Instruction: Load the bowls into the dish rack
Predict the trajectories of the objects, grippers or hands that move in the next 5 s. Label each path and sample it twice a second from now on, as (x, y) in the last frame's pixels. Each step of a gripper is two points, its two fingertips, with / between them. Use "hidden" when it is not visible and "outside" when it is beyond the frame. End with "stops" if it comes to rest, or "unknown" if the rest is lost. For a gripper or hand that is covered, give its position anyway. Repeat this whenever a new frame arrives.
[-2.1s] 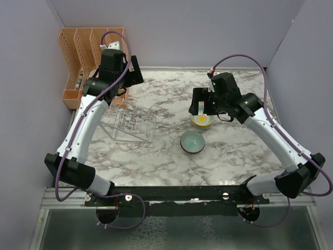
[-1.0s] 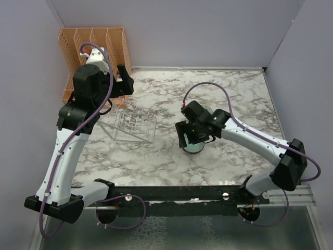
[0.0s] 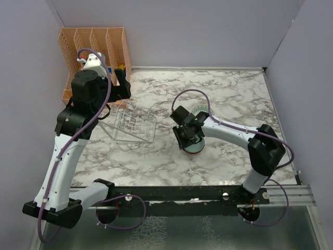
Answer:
pale green bowl: (193, 142) (193, 141) (189, 135) (169, 126) (156, 123) (150, 118) (151, 121) (151, 122) (148, 116) (143, 115) (143, 119)
robot's left gripper: (107, 86)/(129, 84) (108, 89)/(129, 87) (107, 90)/(128, 87) (102, 84)/(124, 81) (100, 83)/(124, 80) (102, 80)/(125, 77) (105, 79)/(128, 77) stops
robot's right gripper: (181, 148)/(185, 146) (182, 146)/(184, 145) (180, 139)/(181, 138) (157, 125)/(158, 125) (156, 118)/(156, 118) (153, 113)/(153, 114) (154, 113)/(154, 113) (154, 116)/(154, 117) (151, 110)/(151, 110) (147, 110)/(147, 110) (146, 114)/(146, 115)

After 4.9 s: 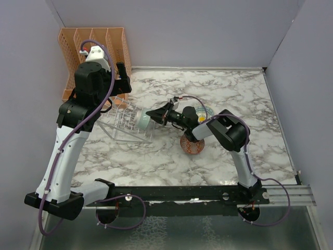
pale green bowl: (143, 119) (142, 119) (135, 117) (136, 118) (141, 117) (142, 118) (140, 118) (140, 119) stops
robot's right gripper: (146, 114)/(146, 114) (145, 113)/(145, 114) (139, 111)/(139, 112) (141, 112)/(141, 113) (146, 111)/(146, 112) (146, 111)/(146, 112) (145, 111)/(145, 111) (143, 113)/(143, 114) (143, 115)/(144, 119) (144, 118)/(145, 124) (144, 117)/(147, 127)

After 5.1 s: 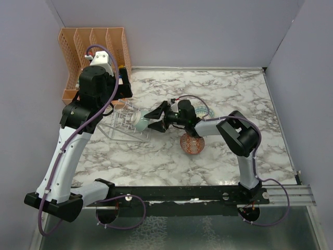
blue zigzag bowl with red interior: (193, 143) (193, 143) (193, 143) (193, 143) (188, 141) (179, 137) (154, 127) (135, 117) (133, 112) stops
robot's left gripper: (107, 86)/(130, 84) (106, 86)/(129, 84) (107, 89)/(129, 88) (106, 89)/(129, 87) (104, 89)/(127, 87) (102, 90)/(125, 88) (95, 83)/(120, 81) (92, 81)/(117, 79) (94, 81)/(119, 80) (95, 82)/(120, 81) (97, 82)/(122, 81)
robot's right gripper: (145, 117)/(148, 126) (155, 118)/(163, 124) (180, 136)/(190, 135) (181, 147)/(189, 145) (181, 151)/(186, 149) (181, 146)/(182, 146) (148, 125)/(148, 125) (134, 114)/(134, 114) (134, 108)/(134, 108) (136, 109)/(136, 109) (137, 109)/(136, 110)

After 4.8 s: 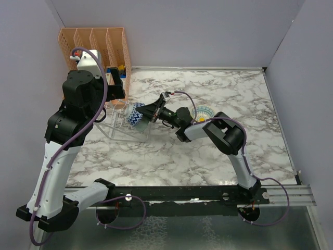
robot's right gripper: (136, 108)/(136, 109) (136, 108)/(135, 110) (135, 110)/(135, 113) (135, 112)/(135, 116) (141, 112)/(142, 117) (153, 118)/(157, 122) (181, 102)/(191, 104) (191, 124)/(201, 123) (192, 124)/(198, 123) (192, 119)/(194, 118) (189, 119)/(197, 117)

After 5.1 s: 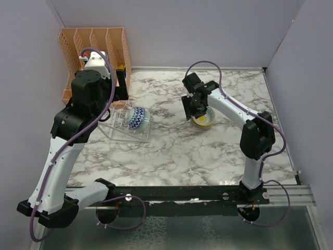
yellow patterned bowl: (203, 116) (203, 116) (203, 116) (203, 115) (199, 111) (185, 105) (159, 103) (133, 101) (129, 104) (129, 108) (129, 113)
robot's left gripper: (100, 84)/(125, 84) (100, 85)/(124, 84) (99, 85)/(124, 85) (98, 85)/(123, 85) (98, 86)/(123, 85) (98, 85)/(123, 85) (94, 79)/(119, 78) stops
robot's right gripper: (188, 119)/(196, 118) (190, 120)/(195, 119) (192, 121)/(196, 120) (194, 117)/(195, 117) (193, 108)/(194, 108) (186, 99)/(187, 99) (166, 93)/(166, 93) (140, 94)/(140, 94) (137, 95)/(137, 96) (136, 102)/(136, 102) (137, 107)/(137, 108)

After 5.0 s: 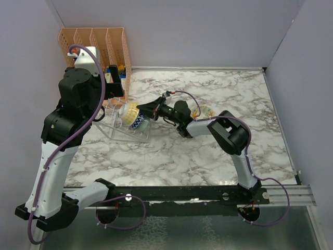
cream floral bowl: (202, 117) (202, 117) (202, 117) (202, 117) (202, 117) (202, 117) (203, 117) (203, 117) (203, 116) (202, 116) (191, 104)
robot's right gripper: (137, 107)/(137, 108) (137, 108)/(137, 112) (139, 110)/(139, 115) (154, 96)/(159, 100) (183, 116)/(192, 117) (189, 123)/(198, 122) (192, 122)/(194, 122) (194, 115)/(195, 115) (193, 119)/(197, 119) (194, 114)/(195, 114) (185, 100)/(186, 100)

